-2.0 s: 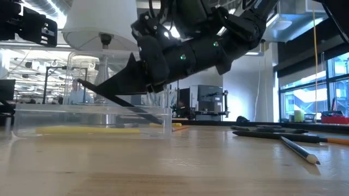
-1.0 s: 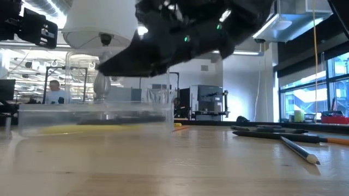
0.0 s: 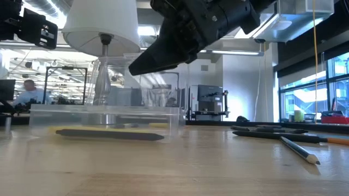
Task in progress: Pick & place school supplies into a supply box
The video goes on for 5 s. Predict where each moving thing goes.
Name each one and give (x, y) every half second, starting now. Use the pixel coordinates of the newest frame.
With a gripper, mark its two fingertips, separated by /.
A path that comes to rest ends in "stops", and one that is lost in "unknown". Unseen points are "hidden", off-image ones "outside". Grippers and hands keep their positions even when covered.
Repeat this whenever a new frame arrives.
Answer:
robot's left gripper: (43, 20)/(20, 10) (43, 20)/(20, 10) (43, 20)/(20, 10) (43, 20)/(20, 10) (43, 20)/(20, 10) (44, 20)/(21, 11) (44, 20)/(21, 11) (52, 25)/(32, 17) stops
robot's right gripper: (130, 70)/(130, 73) (128, 57)/(128, 61) (268, 84)/(256, 88) (306, 47)/(301, 46) outside outside outside outside outside outside outside

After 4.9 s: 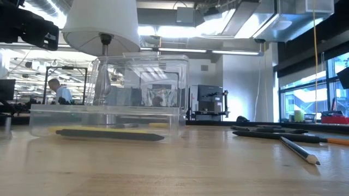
light blue pen: hidden hidden hidden hidden (339, 124) (316, 46) (246, 6) (176, 35) (150, 73) (128, 108) (122, 128)
robot's right gripper: outside outside outside outside outside (337, 50)/(333, 55) outside (143, 41)/(144, 44) (144, 95)/(146, 95) (147, 118)/(149, 118) (147, 120)/(150, 119)

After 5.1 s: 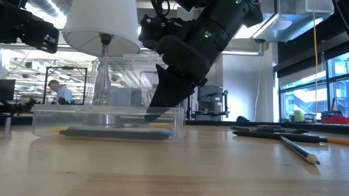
robot's right gripper: (147, 120)/(150, 119) (147, 112)/(149, 111) (210, 97)/(207, 96) (268, 64)/(263, 64) (294, 78)/(290, 78) (287, 99)/(284, 97) (261, 93)/(257, 92) (268, 115)/(262, 112) (264, 129)/(260, 125) (267, 139)/(264, 137) (266, 138)/(265, 137)

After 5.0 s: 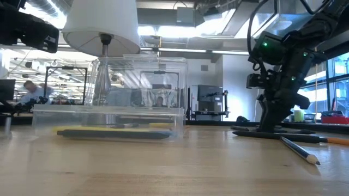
clear plastic supply box: (116, 102) (116, 102) (116, 102) (116, 102) (116, 102) (116, 102) (119, 102) (125, 103) (130, 103) stops
plain black pen: (113, 134) (113, 134) (113, 134) (113, 134) (113, 134) (114, 134) (117, 135) (123, 135) (129, 135) stops
yellow pen: (101, 131) (101, 131) (101, 131) (101, 131) (101, 131) (102, 131) (104, 131) (109, 131) (115, 131) stops
light blue pen: (122, 132) (122, 132) (122, 132) (122, 132) (122, 132) (123, 132) (126, 132) (133, 133) (139, 133) stops
dark pen with grip: (283, 131) (276, 117) (249, 58) (193, 51) (146, 52) (140, 90) (139, 115) (143, 121) (147, 128) (148, 130) (148, 130)
robot's left gripper: (51, 30)/(32, 22) (51, 30)/(32, 22) (51, 30)/(32, 22) (51, 30)/(32, 22) (51, 30)/(32, 22) (51, 29)/(32, 21) (51, 30)/(31, 21) (51, 30)/(31, 21) (51, 29)/(32, 21) (52, 26)/(33, 13) (79, 16)/(74, 5)
robot's right gripper: (266, 138)/(265, 137) (254, 118)/(253, 118) (222, 47)/(220, 49) (172, 5)/(171, 9) (114, 45)/(115, 47) (105, 98)/(107, 97) (120, 116)/(121, 115) (118, 120)/(120, 118) (119, 117)/(120, 115) (170, 59)/(167, 61) (225, 48)/(222, 51)

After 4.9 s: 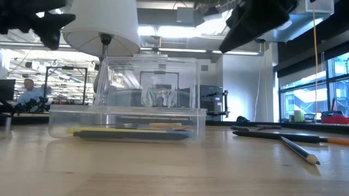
robot's left gripper: (75, 16)/(67, 4) (93, 7)/outside outside (138, 6)/(141, 3) (144, 44)/(145, 43) (148, 73)/(149, 73) (146, 93)/(148, 93) (142, 97)/(150, 97) (140, 98)/(152, 97) (127, 108)/(139, 108) (127, 111)/(139, 111)
robot's right gripper: (224, 49)/(221, 52) (220, 53)/(218, 56) (227, 62)/(224, 64) (230, 66)/(227, 68) (230, 66)/(227, 67) (231, 68)/(229, 69) (233, 69)/(230, 70) stops

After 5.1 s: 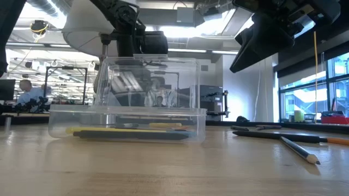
black and grey marker: (123, 126) (123, 126) (124, 126) (125, 106) (125, 85) (125, 55) (127, 8) (129, 27) (129, 90) (116, 120) (116, 120)
robot's left gripper: (127, 111)/(138, 111) (123, 127)/(134, 128) (127, 127)/(131, 128) (128, 127)/(130, 128) (130, 102)/(132, 102) (131, 46)/(132, 45) outside (160, 22)/(160, 19) (151, 86)/(151, 85) (146, 113)/(146, 113) (147, 112)/(147, 112)

